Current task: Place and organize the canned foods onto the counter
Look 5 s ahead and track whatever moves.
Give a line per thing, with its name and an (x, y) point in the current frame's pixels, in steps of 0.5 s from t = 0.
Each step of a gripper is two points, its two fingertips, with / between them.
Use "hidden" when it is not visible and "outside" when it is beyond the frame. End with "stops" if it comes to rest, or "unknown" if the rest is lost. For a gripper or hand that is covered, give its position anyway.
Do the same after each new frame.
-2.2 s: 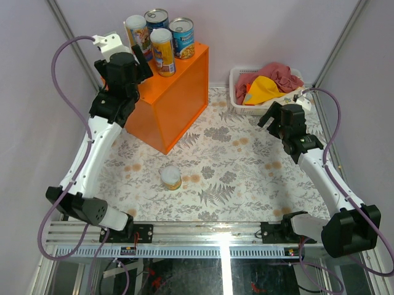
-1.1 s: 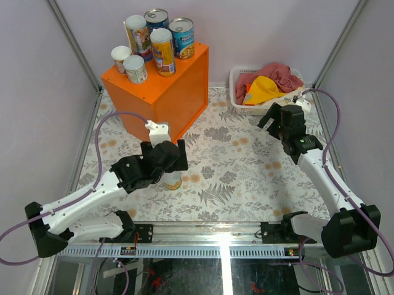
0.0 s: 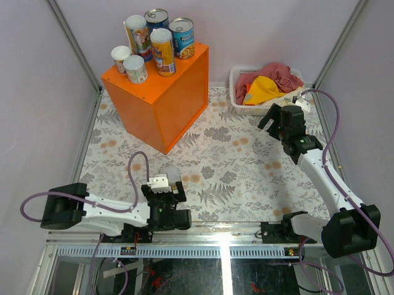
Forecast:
short yellow can with white lid: (171, 178) (171, 178) (171, 178) (171, 178) (171, 178) (171, 178) (170, 177) (172, 173) (177, 160) (179, 130) (165, 88)
robot's left gripper: (159, 185)/(181, 184) (153, 182)/(175, 185) (156, 182)/(179, 183) (164, 187)/(185, 188) (161, 180)/(183, 180) (160, 173)/(181, 171) (163, 169)/(178, 168) (166, 165)/(182, 165) (173, 152)/(189, 154) (174, 119)/(194, 122) (154, 76)/(174, 75)
robot's right gripper: (261, 121)/(279, 131) (261, 122)/(279, 131) (256, 117)/(275, 124) stops

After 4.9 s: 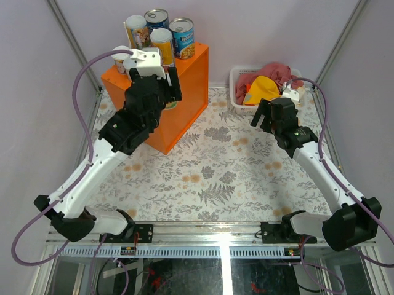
short yellow can with white lid: (166, 89) (162, 81) (153, 76) stops
robot's left gripper: (155, 79)/(175, 78) (148, 69)/(169, 67) (138, 65)/(157, 61) (139, 64)/(157, 60) (138, 64)/(157, 60) (137, 63)/(158, 59) (132, 60)/(155, 54) (111, 75)/(136, 67) (128, 123)/(150, 119) (151, 143)/(172, 145) (173, 155)/(191, 167)
robot's right gripper: (254, 118)/(274, 124) (254, 117)/(274, 124) (255, 116)/(274, 123) (255, 116)/(274, 122) (254, 116)/(274, 122) (254, 116)/(274, 123) (254, 117)/(273, 123) (255, 114)/(276, 121) (265, 120)/(286, 129) (266, 124)/(287, 133) (267, 125)/(289, 134)

